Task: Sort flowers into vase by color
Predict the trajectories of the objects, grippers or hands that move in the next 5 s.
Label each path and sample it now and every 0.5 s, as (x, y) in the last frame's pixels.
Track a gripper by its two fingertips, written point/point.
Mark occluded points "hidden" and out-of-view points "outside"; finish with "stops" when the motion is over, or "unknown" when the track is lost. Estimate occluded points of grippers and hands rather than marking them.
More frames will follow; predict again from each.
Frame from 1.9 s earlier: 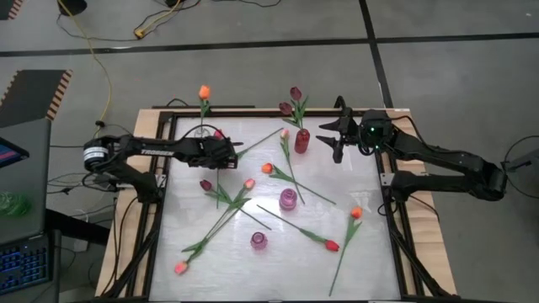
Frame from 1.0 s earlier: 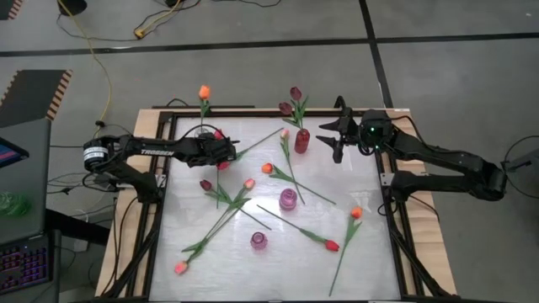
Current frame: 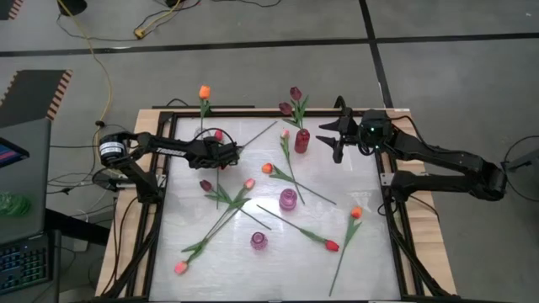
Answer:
red tulip: (219, 165) (225, 163) (232, 161) (238, 155) (244, 141) (250, 132) (260, 143) (282, 152) (288, 154) (293, 156) (295, 157)
red tulip: (243, 147) (248, 149) (252, 150) stops
dark purple tulip: (230, 202) (231, 202) (233, 202) (235, 202) (241, 200) (245, 199) stops
pale pink tulip: (232, 206) (233, 205) (234, 204) (237, 203) (241, 202) stops
robot's left gripper: (217, 159)/(219, 159) (219, 160)/(219, 160) (232, 158)/(232, 158) (244, 146)/(244, 146) (252, 139)/(252, 139) (248, 132)/(248, 132) (260, 144)/(260, 144) (283, 154)/(283, 154) (293, 158)/(293, 158) stops

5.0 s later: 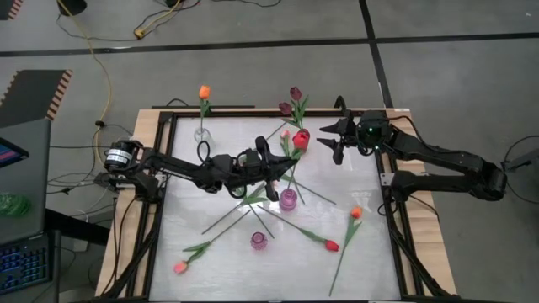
red tulip: (295, 157) (295, 156) (299, 162) (299, 166) (300, 171) (300, 174) stops
robot's left gripper: (297, 160)/(297, 160) (296, 159)/(296, 159) (301, 162)/(301, 162) (303, 168)/(303, 170) (300, 167)/(302, 174) (275, 163)/(278, 172) (250, 154)/(253, 162) (245, 155)/(248, 162) stops
robot's right gripper: (317, 139)/(320, 130) (317, 139)/(320, 130) (317, 139)/(320, 129) (317, 139)/(320, 129) (317, 139)/(320, 130) (313, 150)/(316, 141) (301, 157)/(305, 150) (290, 160)/(295, 154) (285, 167)/(290, 161) (286, 166)/(288, 163) (288, 165)/(289, 164)

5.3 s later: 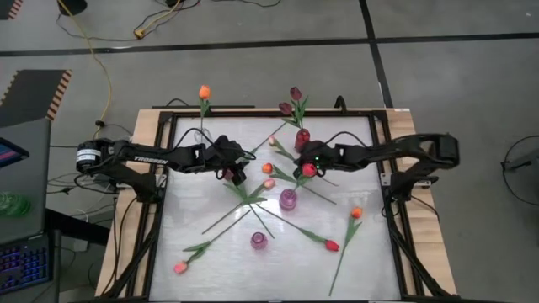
pale pink tulip: (296, 160) (308, 148) (319, 135) (322, 129) (313, 131) (304, 134) (300, 134) (298, 133) (295, 131) (291, 130) (286, 127)
robot's left gripper: (246, 155)/(249, 162) (246, 157)/(250, 163) (257, 156)/(259, 163) (266, 137)/(268, 145) (273, 124)/(275, 133) (274, 121)/(276, 131) (285, 124)/(287, 134) (298, 127)/(300, 137) (298, 128)/(298, 133) stops
robot's right gripper: (295, 162)/(296, 161) (310, 159)/(311, 158) (325, 140)/(325, 139) (324, 130)/(325, 129) (311, 132)/(311, 131) (302, 134)/(302, 133) (294, 136)/(295, 135) (294, 136)/(295, 135) (294, 136)/(295, 135) (294, 136)/(295, 133) (296, 135)/(301, 123)

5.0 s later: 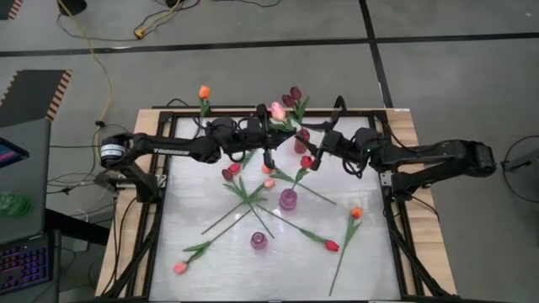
pale pink tulip: (286, 127) (266, 128) (258, 167) (258, 194) (263, 206) (266, 210) (272, 213) (276, 215) stops
robot's left gripper: (295, 131)/(295, 131) (270, 138)/(271, 138) (260, 180)/(260, 180) (261, 206)/(260, 207) (265, 218)/(265, 219) (267, 220)/(267, 220) (263, 219)/(262, 225) (259, 218)/(258, 225) (253, 201)/(253, 207) (245, 155)/(247, 160) (246, 144)/(249, 148)
robot's right gripper: (296, 135)/(301, 123) (302, 140)/(307, 127) (303, 146)/(308, 133) (306, 152)/(310, 140) stops

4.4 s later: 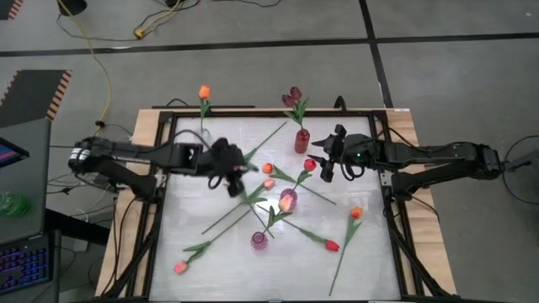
red tulip: (253, 151) (253, 151) (253, 151) (253, 151) (254, 151) (253, 149) (252, 147) (249, 147) (242, 151) (237, 157) (243, 164)
robot's left gripper: (246, 163)/(248, 168) (244, 143)/(247, 148) (250, 147)/(253, 151) (250, 149)/(253, 153) (251, 151)/(253, 154) (253, 153)/(253, 153) (253, 147)/(253, 147) (244, 146)/(244, 146) (239, 147)/(239, 147) (233, 158)/(233, 158) (244, 165)/(244, 165)

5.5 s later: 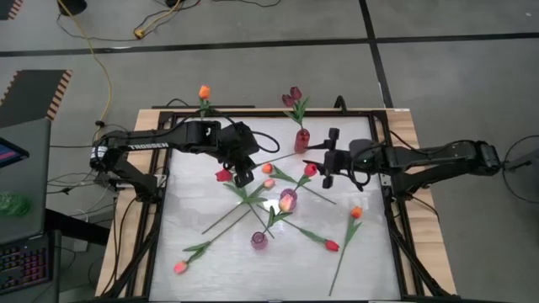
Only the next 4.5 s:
red tulip: (254, 166) (259, 167) (259, 167) (259, 167) (257, 158) (254, 149) (255, 141) stops
robot's left gripper: (254, 167)/(254, 167) (255, 169)/(255, 169) (255, 169)/(255, 169) (255, 169)/(255, 169) (256, 162)/(257, 167) (252, 134)/(254, 142) (228, 130)/(230, 138) (233, 160)/(235, 167) (243, 163)/(244, 169) (257, 162)/(260, 167)
robot's right gripper: (304, 160)/(305, 148) (306, 158)/(307, 146) (303, 159)/(303, 151) (303, 155)/(303, 154) (303, 155)/(303, 155) (302, 147)/(302, 147) stops

